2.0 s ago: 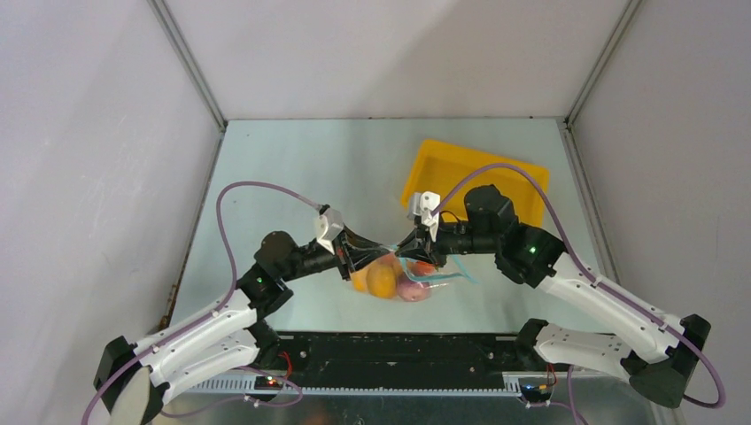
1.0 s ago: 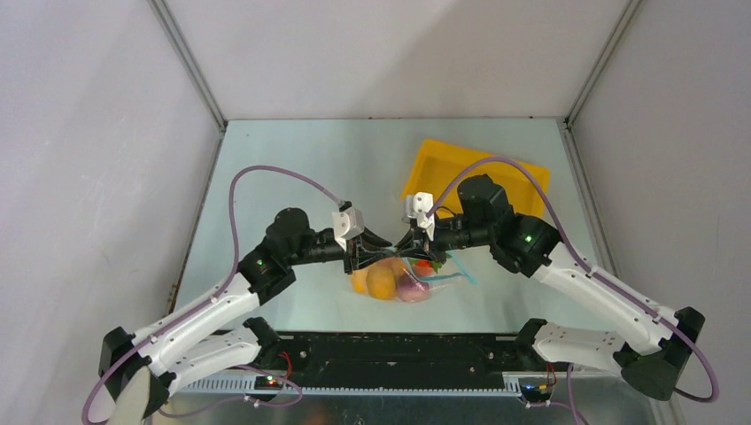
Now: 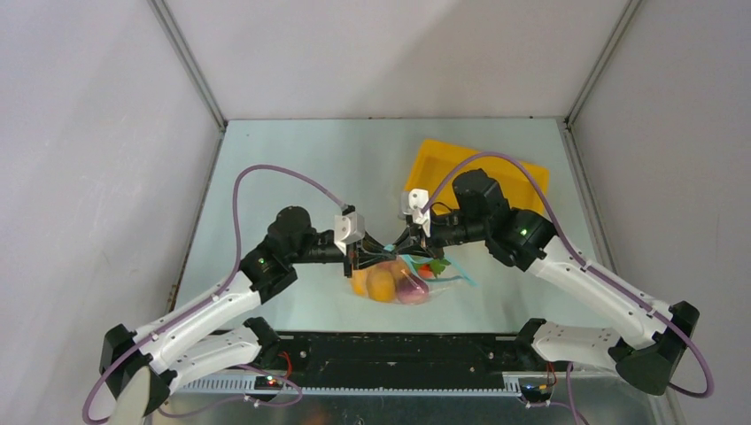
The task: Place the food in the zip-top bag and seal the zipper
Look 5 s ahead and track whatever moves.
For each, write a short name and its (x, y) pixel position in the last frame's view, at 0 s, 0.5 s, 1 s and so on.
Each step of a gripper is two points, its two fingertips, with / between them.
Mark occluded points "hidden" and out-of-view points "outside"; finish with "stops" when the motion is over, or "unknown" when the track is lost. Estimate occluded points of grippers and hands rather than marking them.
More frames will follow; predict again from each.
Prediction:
clear zip-top bag of toy food: (404, 276) (401, 272) (401, 268) (408, 267) (401, 267) (401, 267) (400, 267) (393, 264) stops
left gripper: (393, 251)/(394, 257) (390, 243)/(390, 247) (386, 236)/(385, 241) (379, 235)/(377, 240) (381, 235)/(380, 239) (381, 235)/(380, 239) (382, 235)/(381, 239) (383, 237)/(383, 241) (378, 236)/(378, 241) (368, 233)/(365, 240) (370, 233)/(367, 237)
right gripper: (393, 245)/(395, 251) (401, 244)/(402, 249) (419, 242)/(420, 247) (433, 246)/(438, 253) (435, 250)/(461, 271) (438, 252)/(462, 275) (434, 258)/(456, 280) (423, 246)/(433, 260) (427, 240)/(432, 252) (439, 253)/(447, 266) (438, 262)/(451, 279)

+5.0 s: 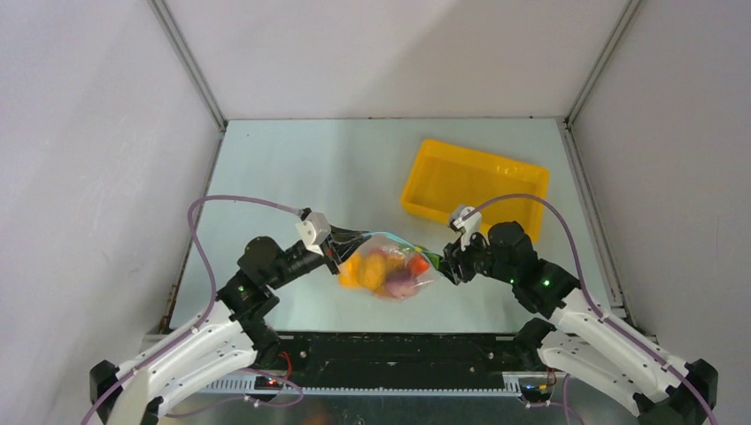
left gripper: (370, 232)/(367, 237) (371, 233)/(368, 238) (372, 234)/(369, 238) (372, 234)/(370, 239) (373, 237)/(373, 242) (371, 232)/(371, 236) (373, 230)/(372, 234) (375, 236)/(375, 239) (377, 240)/(377, 244) (378, 243)/(378, 247) (377, 247)/(377, 252)
right gripper: (439, 263)/(451, 279) (434, 257)/(454, 279) (442, 257)/(465, 282) (448, 260)/(468, 285) (436, 258)/(457, 281) (434, 254)/(442, 262) (429, 256)/(432, 260) (431, 250)/(440, 263) (433, 246)/(447, 267) (438, 248)/(455, 273) (443, 247)/(459, 271)

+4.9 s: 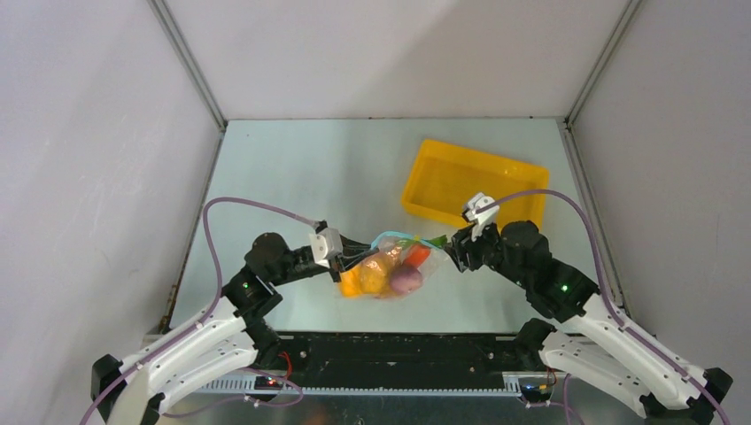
clear zip-top bag of toy food: (388, 267) (387, 267) (388, 267) (388, 273) (385, 278) (384, 280) (383, 280) (383, 281) (382, 282) (380, 278) (376, 266)
left gripper: (377, 247)/(377, 251) (378, 249)/(378, 252) (373, 245)/(373, 249) (366, 251)/(366, 255) (366, 254)/(366, 258) (365, 256)/(365, 260) (362, 258)/(362, 261) (361, 259)/(361, 262) (363, 259)/(363, 263) (366, 256)/(366, 260) (372, 244)/(372, 248)
right gripper: (445, 247)/(460, 271) (435, 247)/(456, 272) (443, 256)/(466, 279) (453, 258)/(475, 283) (449, 269)/(474, 291) (444, 276)/(470, 295) (443, 278)/(469, 295) (445, 275)/(471, 294) (442, 273)/(460, 289) (436, 261)/(445, 276) (432, 248)/(443, 265)

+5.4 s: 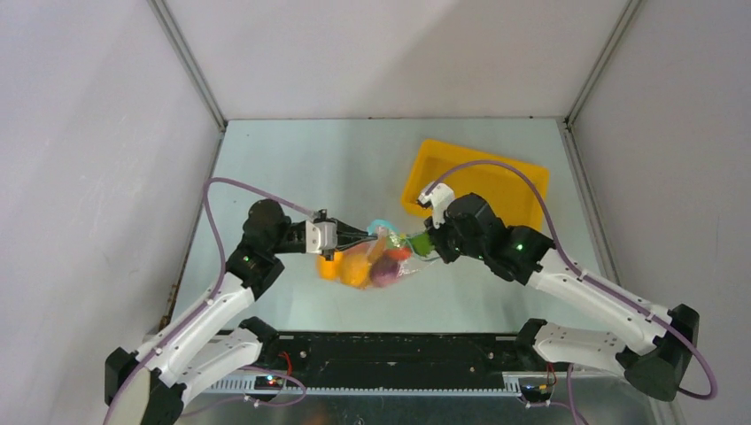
clear zip-top bag of toy food: (373, 257) (384, 256) (373, 243) (414, 240) stops
left gripper: (375, 235)/(375, 239) (373, 239)/(373, 243) (358, 202)/(374, 242) (366, 187)/(357, 201) (386, 205)/(379, 214) (400, 216)/(396, 224) (413, 225)/(409, 233) (417, 227)/(411, 235) (421, 230)/(413, 237) (428, 231)/(418, 238) (432, 230)/(421, 237)
right gripper: (428, 238)/(441, 256) (435, 244)/(445, 259) (411, 237)/(414, 242) (412, 230)/(414, 236) (412, 231)/(414, 236) (413, 232)/(416, 237) (415, 232)/(417, 237) (418, 232)/(420, 237) (421, 232)/(423, 237) (425, 232)/(427, 237) (431, 231)/(433, 237)

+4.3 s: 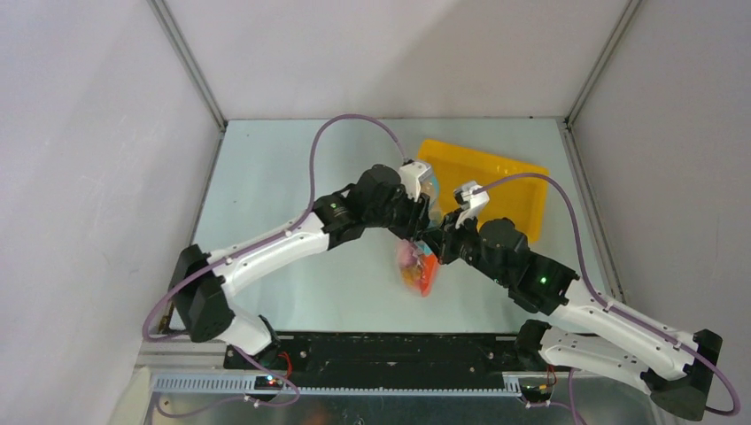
clear zip-top bag of toy food: (419, 241) (419, 242) (418, 242) (418, 241) (418, 241) (419, 241) (419, 241) (414, 238) (405, 234) (396, 230) (399, 236)
left gripper: (426, 231)/(417, 238) (431, 230)/(420, 237) (430, 230)/(420, 237) (421, 222)/(413, 230) (409, 209)/(404, 219) (411, 206)/(405, 215) (413, 207)/(407, 216) (411, 208)/(405, 217) stops
right gripper: (422, 232)/(425, 237) (429, 232)/(431, 237) (433, 228)/(436, 234) (428, 225)/(431, 231) (425, 223)/(427, 227) (424, 222)/(427, 227) (423, 222)/(426, 227) (422, 221)/(425, 226) stops

